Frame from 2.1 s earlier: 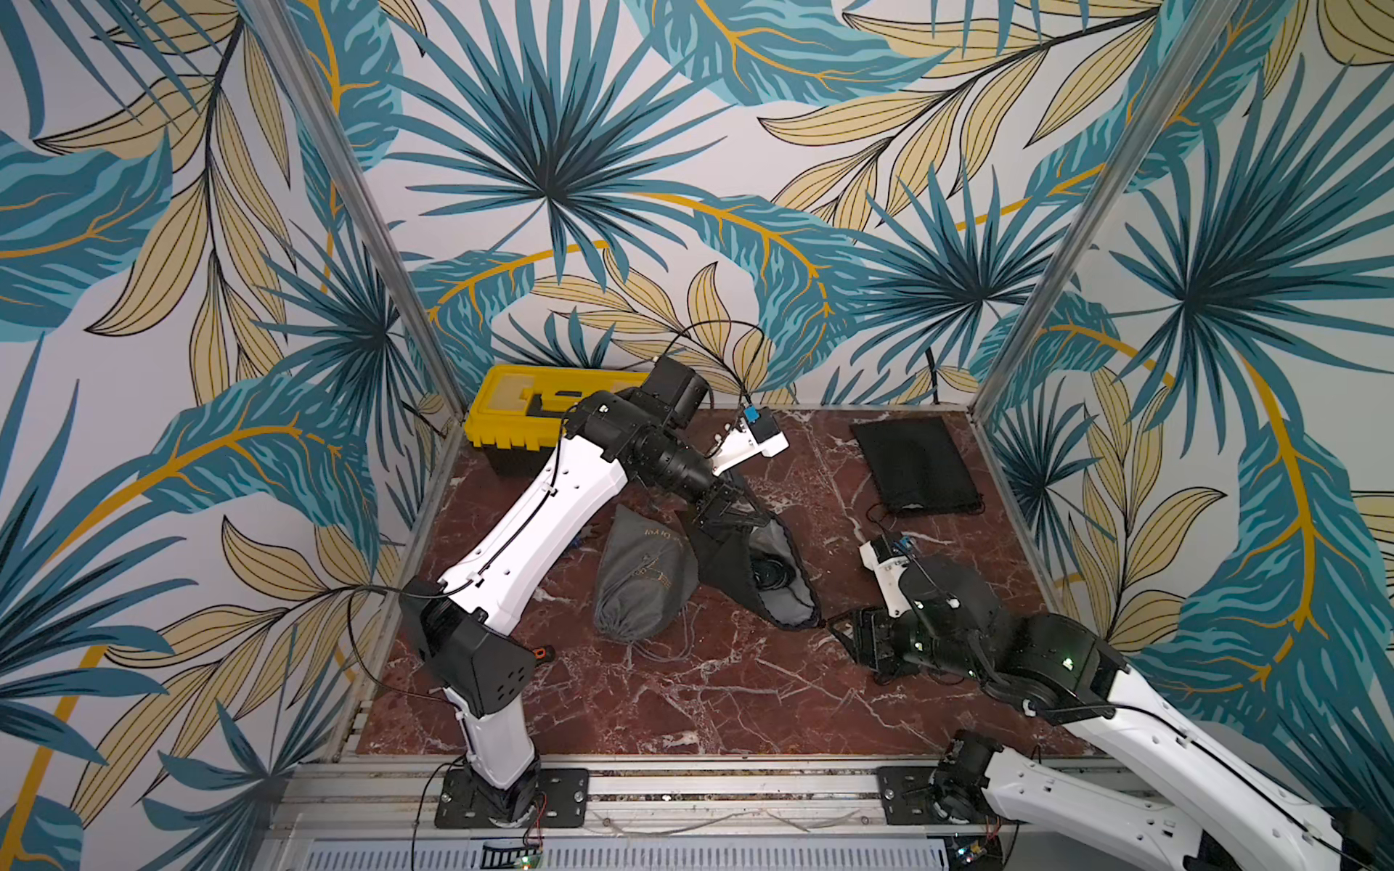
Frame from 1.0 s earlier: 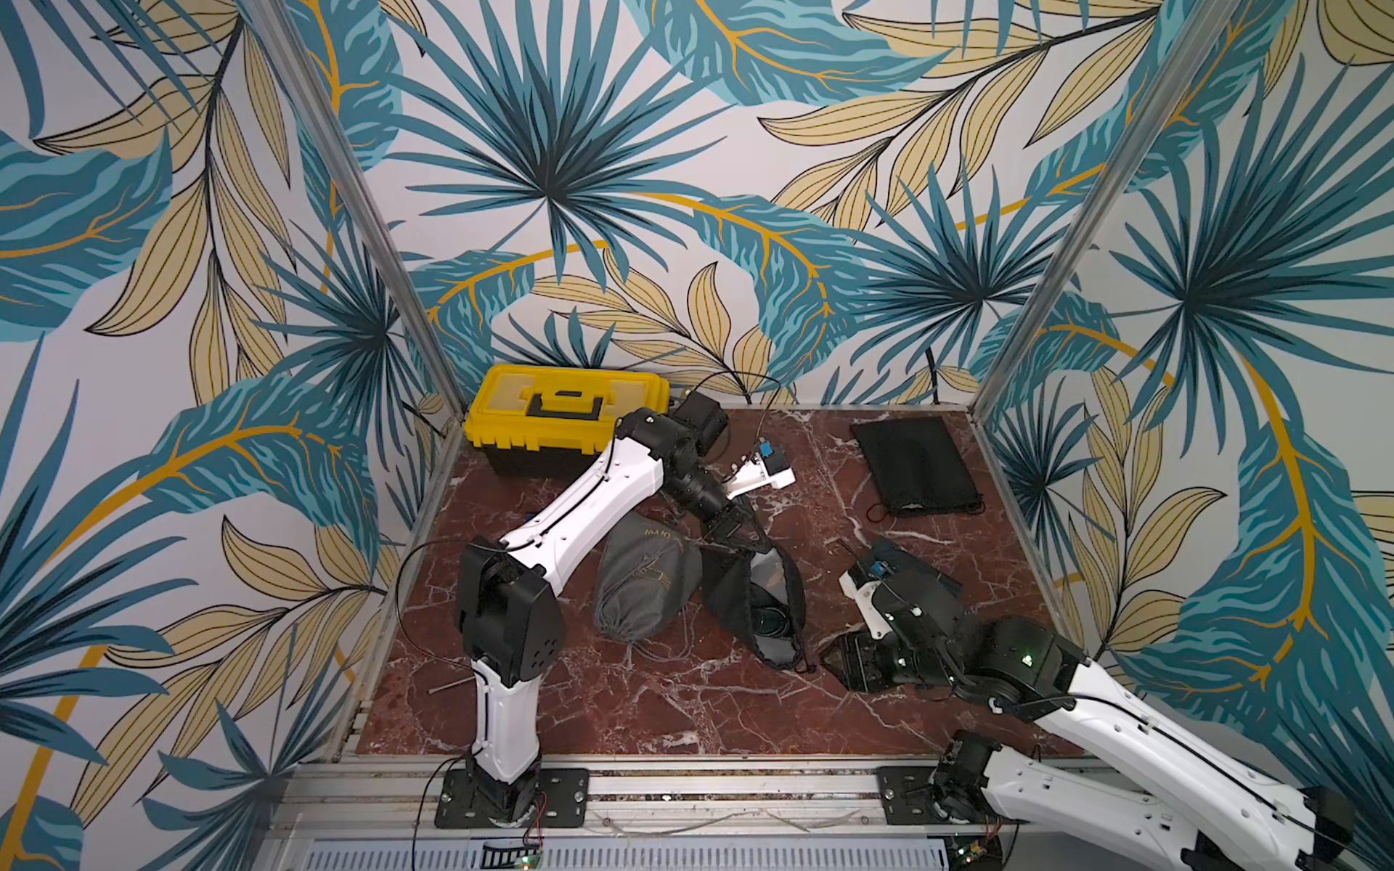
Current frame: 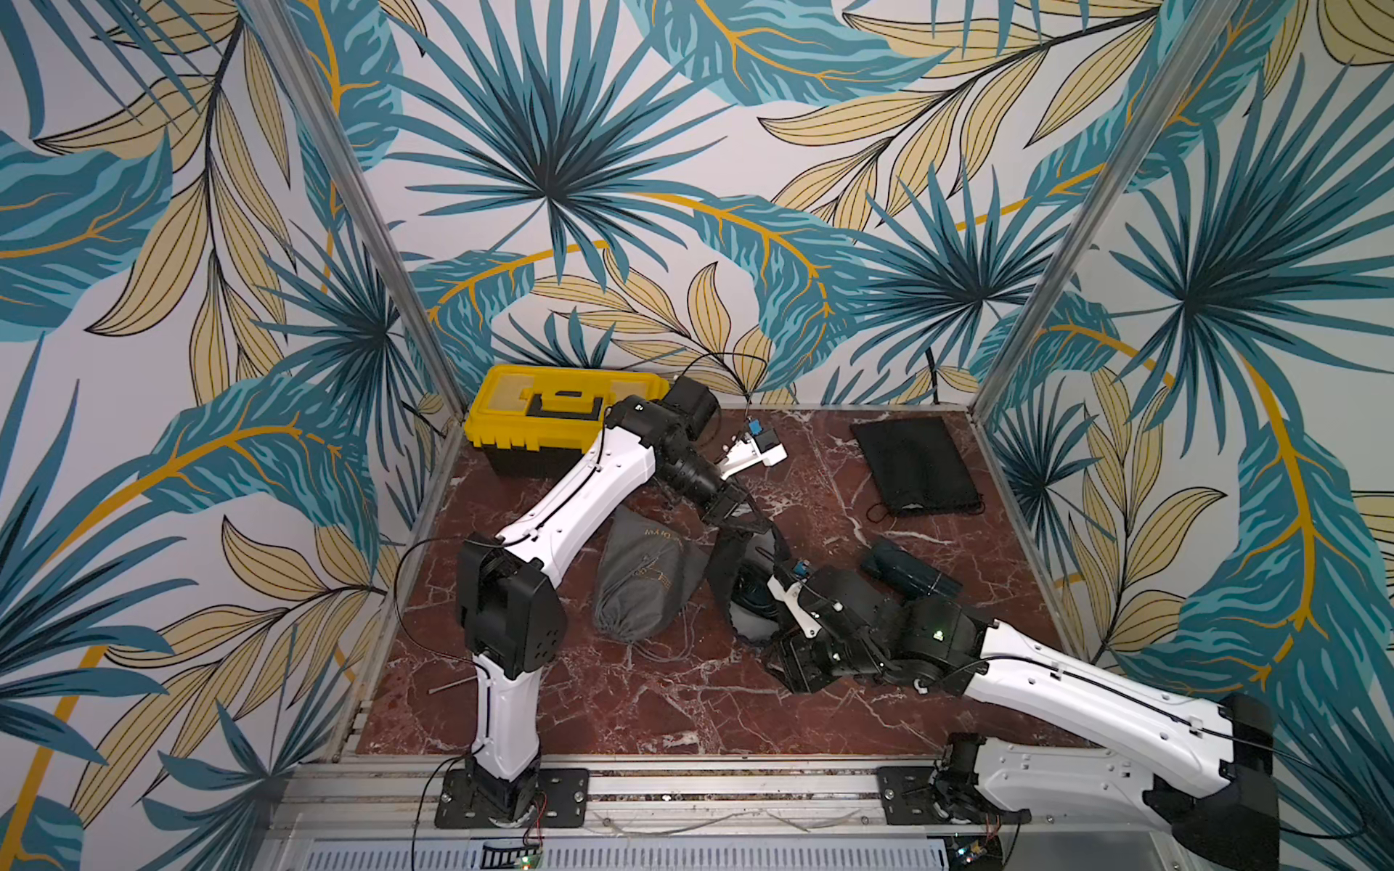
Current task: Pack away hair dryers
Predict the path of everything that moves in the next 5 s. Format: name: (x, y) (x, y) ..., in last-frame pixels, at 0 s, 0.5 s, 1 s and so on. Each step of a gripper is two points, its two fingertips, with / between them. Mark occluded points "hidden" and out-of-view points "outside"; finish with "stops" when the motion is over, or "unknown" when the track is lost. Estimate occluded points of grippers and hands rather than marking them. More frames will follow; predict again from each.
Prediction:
black drawstring bag with gold print: (749, 581) (752, 579) (752, 579) (752, 579) (752, 579) (752, 579) (751, 578) (746, 572) (728, 595) (732, 611) (738, 618)
dark teal hair dryer with black cord: (752, 586) (754, 584) (756, 584) (756, 584) (756, 584) (756, 584) (757, 583) (751, 580) (725, 605) hidden hidden
robot's left gripper: (766, 527)/(766, 528) (766, 527)/(767, 527) (766, 527)/(767, 527) (766, 527)/(767, 527) (766, 527)/(767, 527) (766, 527)/(767, 527) (763, 525)/(763, 526) (740, 521)/(741, 521) (719, 527)/(724, 535) (691, 514)/(700, 530) (669, 606)/(676, 638)
robot's right gripper: (765, 665)/(793, 651) (769, 653)/(791, 640) (777, 654)/(804, 639) (783, 655)/(807, 641) (789, 651)/(802, 644) (796, 649)/(812, 640) (817, 638)/(819, 637) (825, 608)/(827, 607) (796, 586)/(798, 585) (773, 562)/(775, 562) (764, 554)/(766, 553)

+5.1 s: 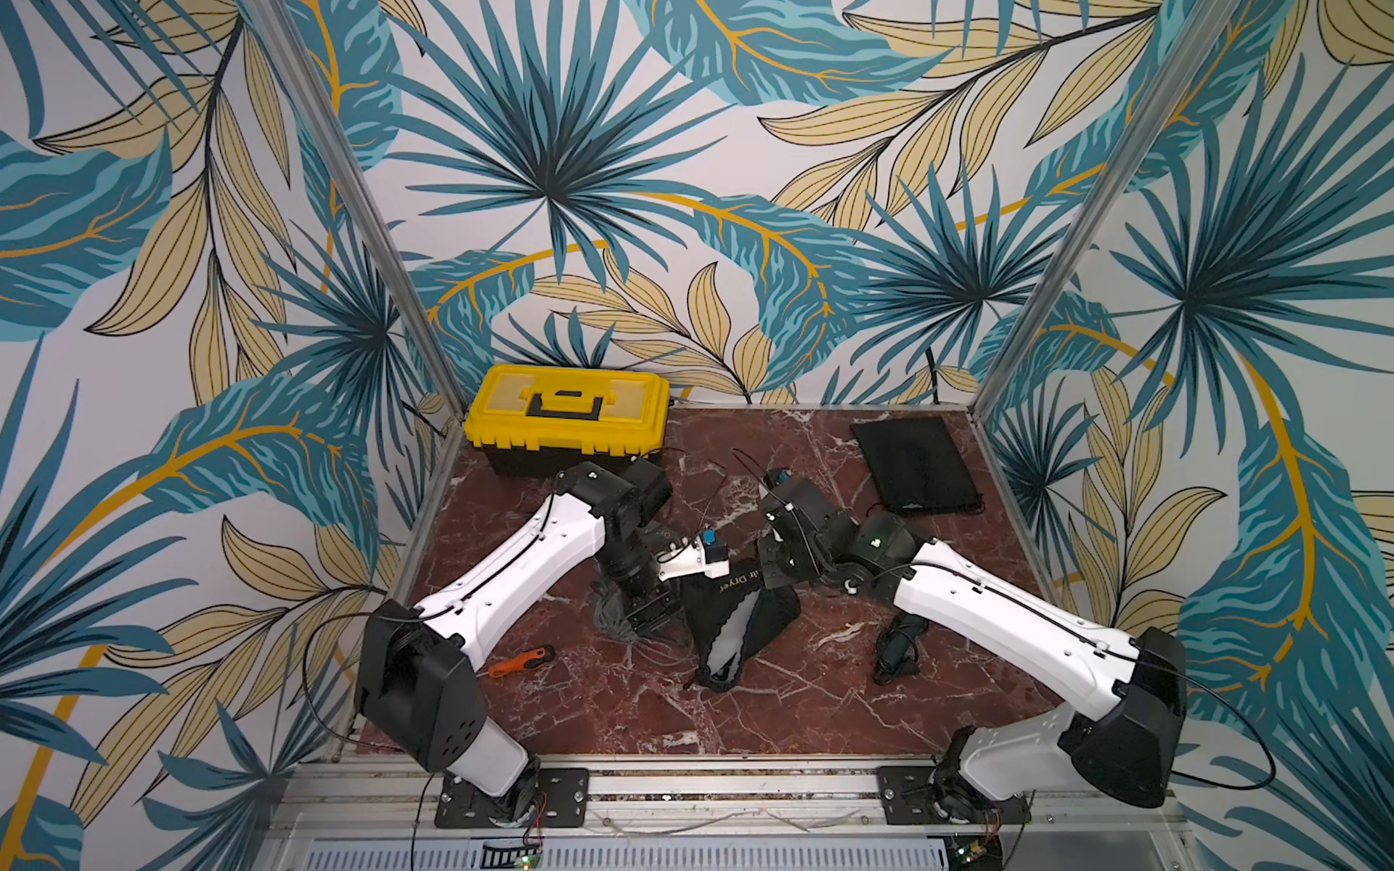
black drawstring bag with gold print: (738, 618) (740, 615) (746, 606) (753, 590) (764, 567) (769, 558) (769, 552) (769, 551) (759, 538) (751, 528) (757, 497)
robot's left gripper: (679, 619)/(687, 647) (675, 652)/(694, 683) (693, 652)/(718, 688) (719, 641)/(743, 668) (718, 574)/(744, 596) (734, 602)/(752, 628) (750, 613)/(764, 635) (754, 618)/(755, 618) (711, 580)/(711, 580) (658, 453)/(659, 454) (607, 396)/(608, 396)
robot's right gripper: (765, 554)/(767, 553) (774, 543)/(776, 543) (762, 534)/(763, 534) (797, 526)/(799, 527) (815, 530)/(817, 531) (814, 531)/(816, 531) (813, 527)/(815, 528) (811, 526)/(813, 527) (825, 521)/(827, 522) (880, 489)/(882, 490) (937, 500)/(940, 501)

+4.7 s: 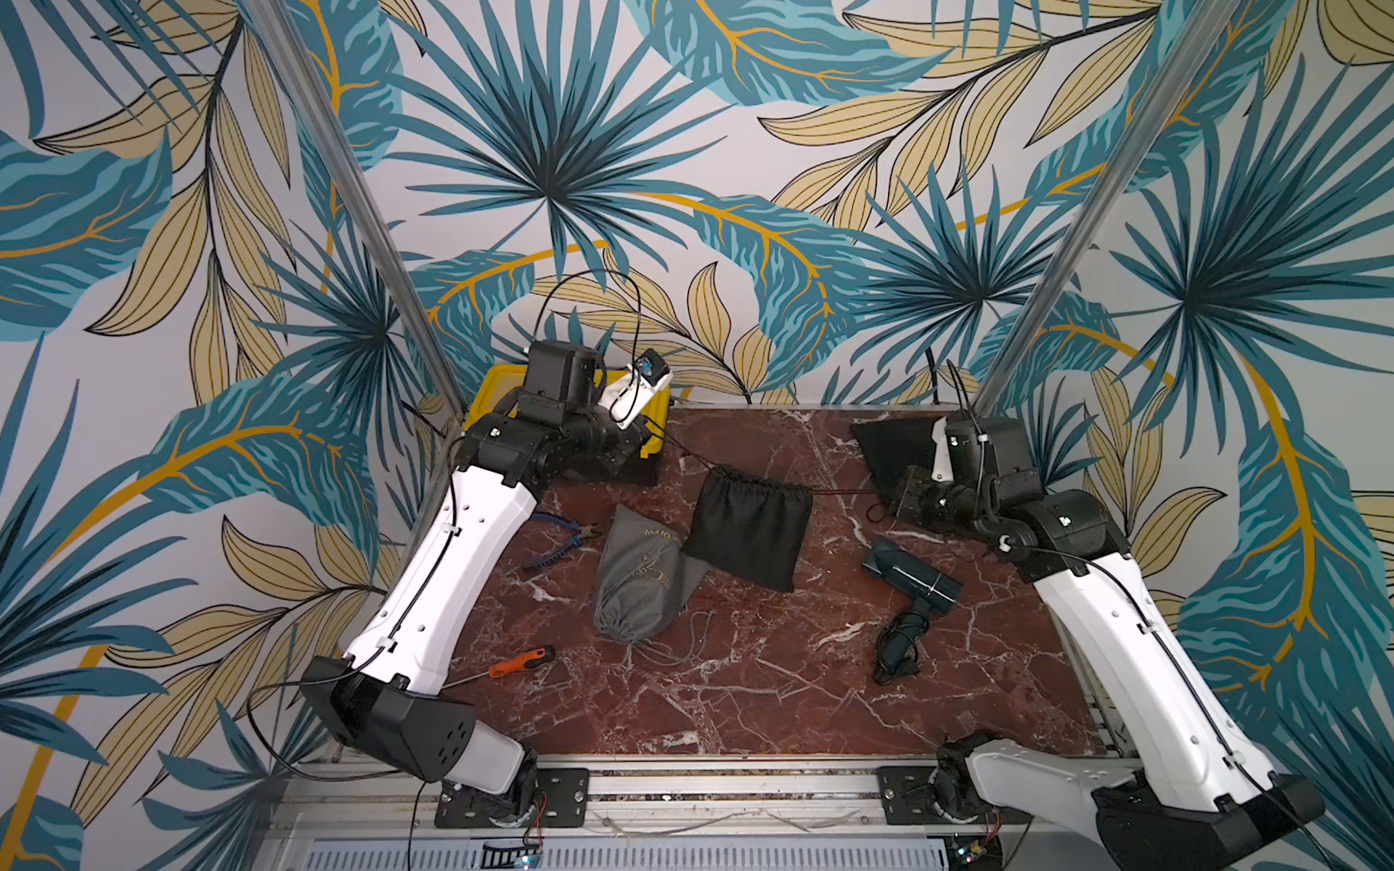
black drawstring bag with gold print: (749, 527) (762, 482) (749, 510) (744, 525) (746, 545) (749, 573) (741, 573) (706, 539) stops
robot's left gripper: (640, 420)/(640, 421) (600, 390)/(600, 391) (587, 385)/(587, 385) (589, 386)/(590, 386) (653, 417)/(654, 417) (691, 503)/(692, 504) (693, 506)/(716, 535) (674, 447)/(713, 495) (672, 443)/(713, 490) (673, 432)/(714, 480) (688, 451)/(725, 496)
robot's right gripper: (897, 494)/(899, 494) (954, 507)/(956, 508) (968, 515)/(970, 516) (936, 521)/(938, 522) (889, 539)/(890, 539) (808, 603)/(810, 604) (766, 611)/(768, 612) (727, 561)/(733, 562) (750, 560)/(786, 562) (824, 539)/(859, 549) (885, 493)/(908, 509)

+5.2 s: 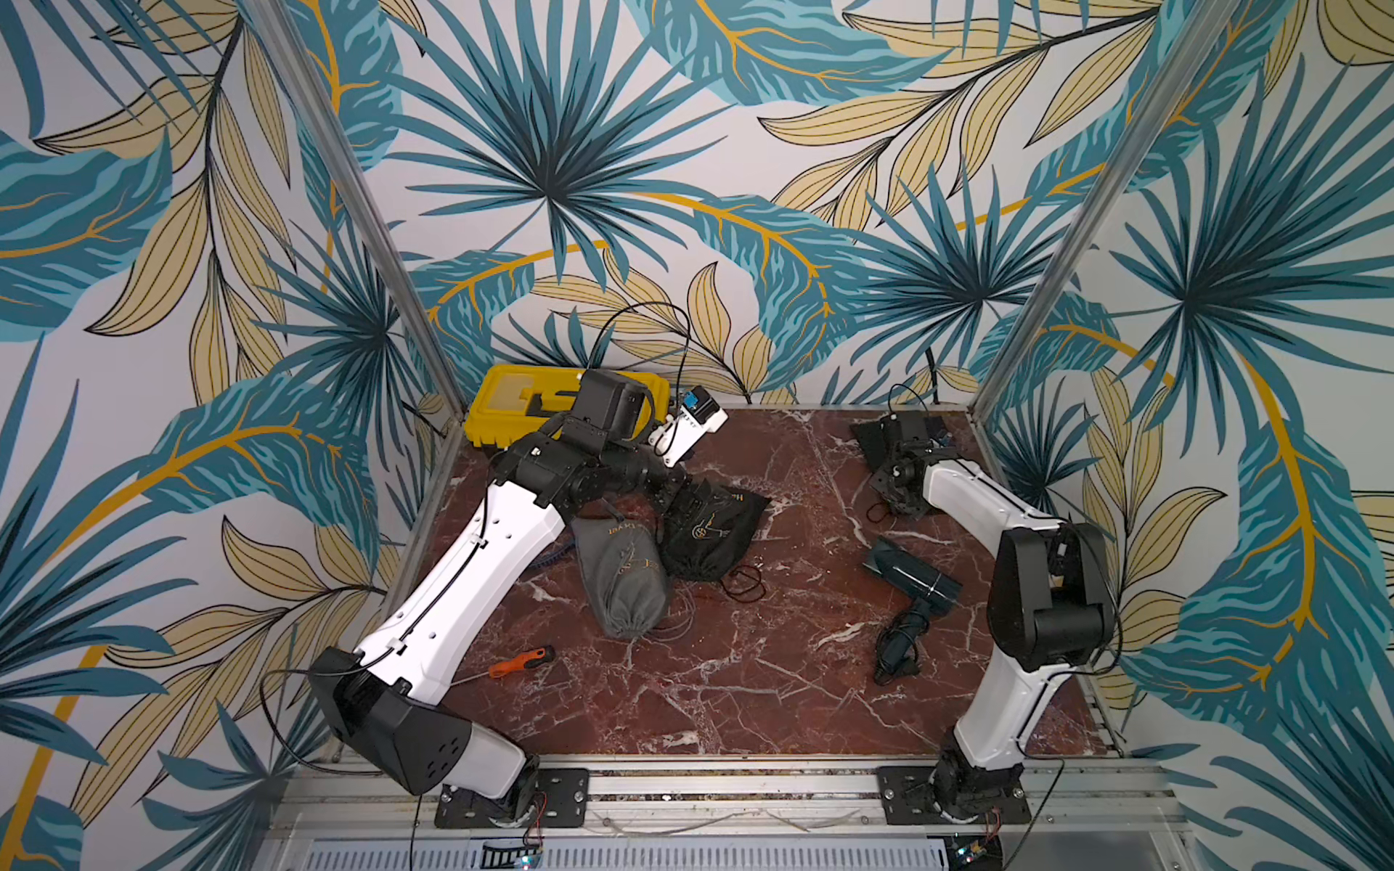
plain black drawstring bag: (915, 466) (915, 466) (912, 466) (875, 476) (825, 502) (808, 517) stops
robot's left gripper: (692, 454)/(728, 498) (694, 458)/(730, 502) (694, 459)/(730, 502) (677, 449)/(718, 489) (665, 443)/(708, 489) (665, 452)/(706, 499) (681, 438)/(720, 484) (703, 454)/(736, 497) stops
robot's right gripper: (890, 486)/(913, 504) (897, 495)/(919, 516) (894, 502)/(897, 505) (860, 482)/(861, 483) (809, 538)/(811, 538) (793, 555)/(815, 567) (860, 579)/(894, 597) (886, 636)/(928, 662) (883, 636)/(924, 665) (887, 613)/(927, 643) (888, 614)/(928, 642)

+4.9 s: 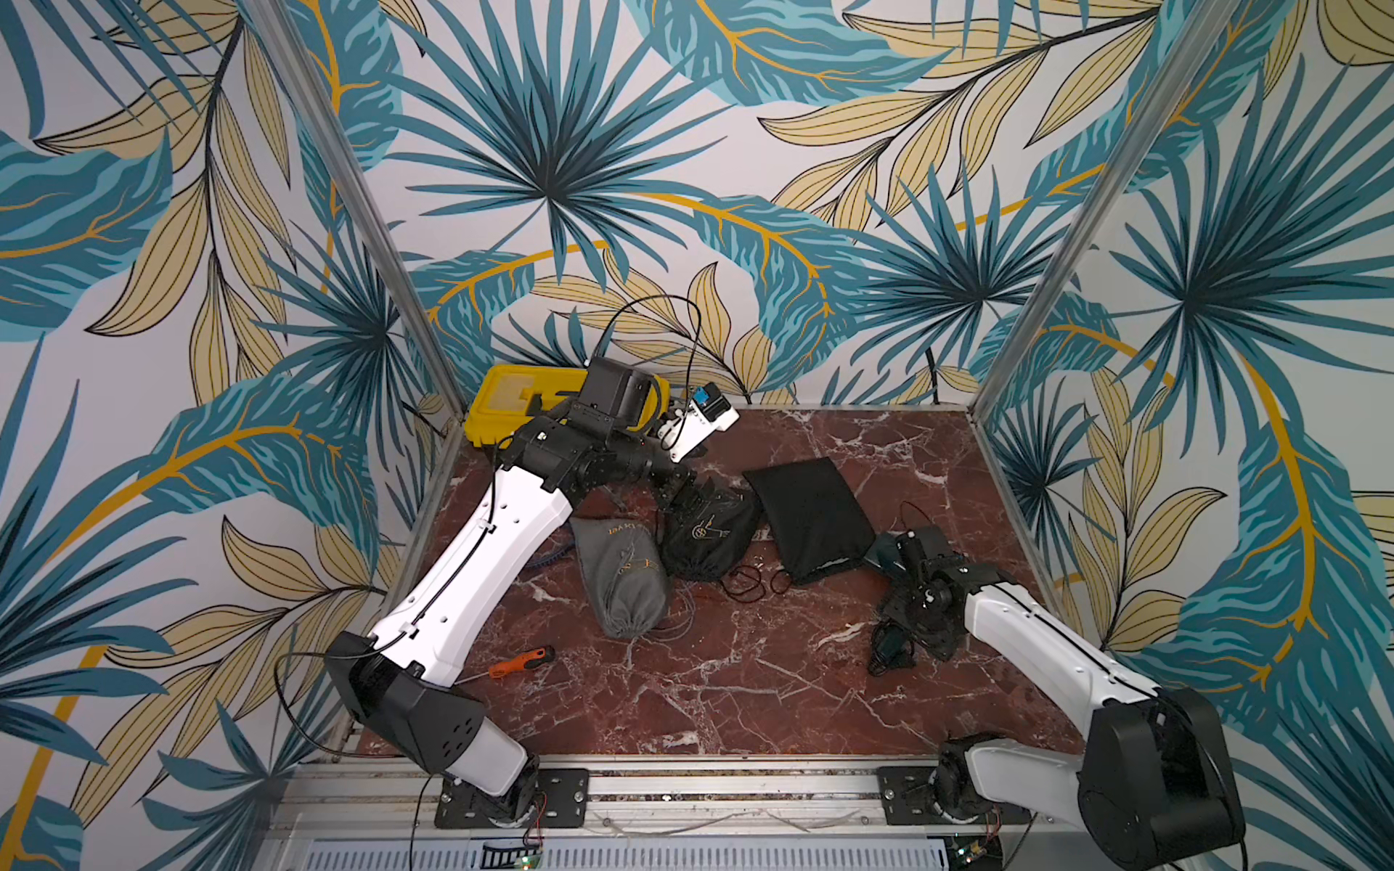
dark teal hair dryer with gold ring: (906, 594) (906, 594) (906, 584) (866, 563) (825, 543) (789, 526) (770, 521) (753, 524) (741, 530) (738, 533) (730, 538)
robot's left gripper: (707, 452)/(737, 500) (707, 452)/(737, 500) (702, 448)/(736, 493) (701, 387)/(741, 438) (695, 371)/(736, 427) (711, 438)/(737, 488) (715, 483)/(727, 534) (718, 498)/(727, 554) (724, 509)/(734, 553) (725, 520)/(735, 551) (722, 523)/(733, 565)
robot's right gripper: (888, 614)/(928, 642) (890, 624)/(915, 641) (896, 611)/(915, 622) (875, 569)/(893, 573) (834, 567)/(854, 564) (793, 566)/(813, 556) (787, 556)/(808, 543) (776, 554)/(797, 539) (767, 561)/(786, 544) stops

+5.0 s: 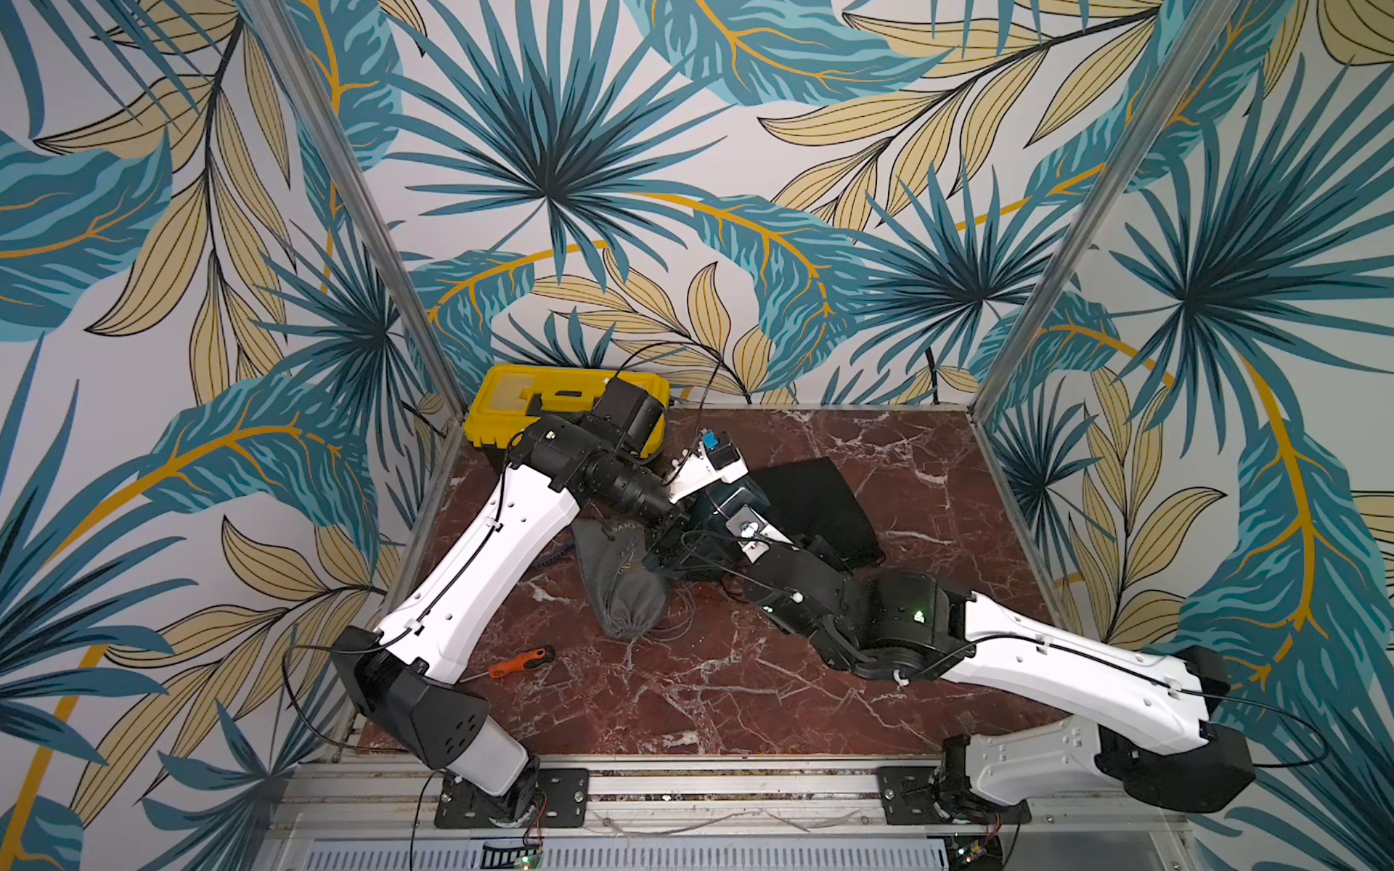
dark teal hair dryer with gold ring: (730, 538) (736, 538) (742, 536) (745, 536) (751, 539) (759, 536) (758, 534) (750, 526) (736, 519) (737, 512) (740, 501)
robot's left gripper: (722, 523)/(733, 565) (720, 522)/(729, 570) (721, 525)/(729, 568) (720, 529)/(728, 564) (717, 536)/(726, 570) (728, 534)/(731, 567) (728, 539)/(729, 572) (721, 523)/(724, 554) (712, 515)/(719, 542) (733, 513)/(735, 538) (745, 518)/(748, 538)
robot's right gripper: (763, 558)/(782, 541) (767, 557)/(788, 540) (774, 553)/(795, 537) (771, 555)/(792, 538) (769, 562)/(813, 531) (827, 587)/(870, 561) (796, 594)/(821, 572) (777, 582)/(793, 567) (747, 579)/(761, 569) (734, 560)/(744, 552) (741, 538)/(752, 533)

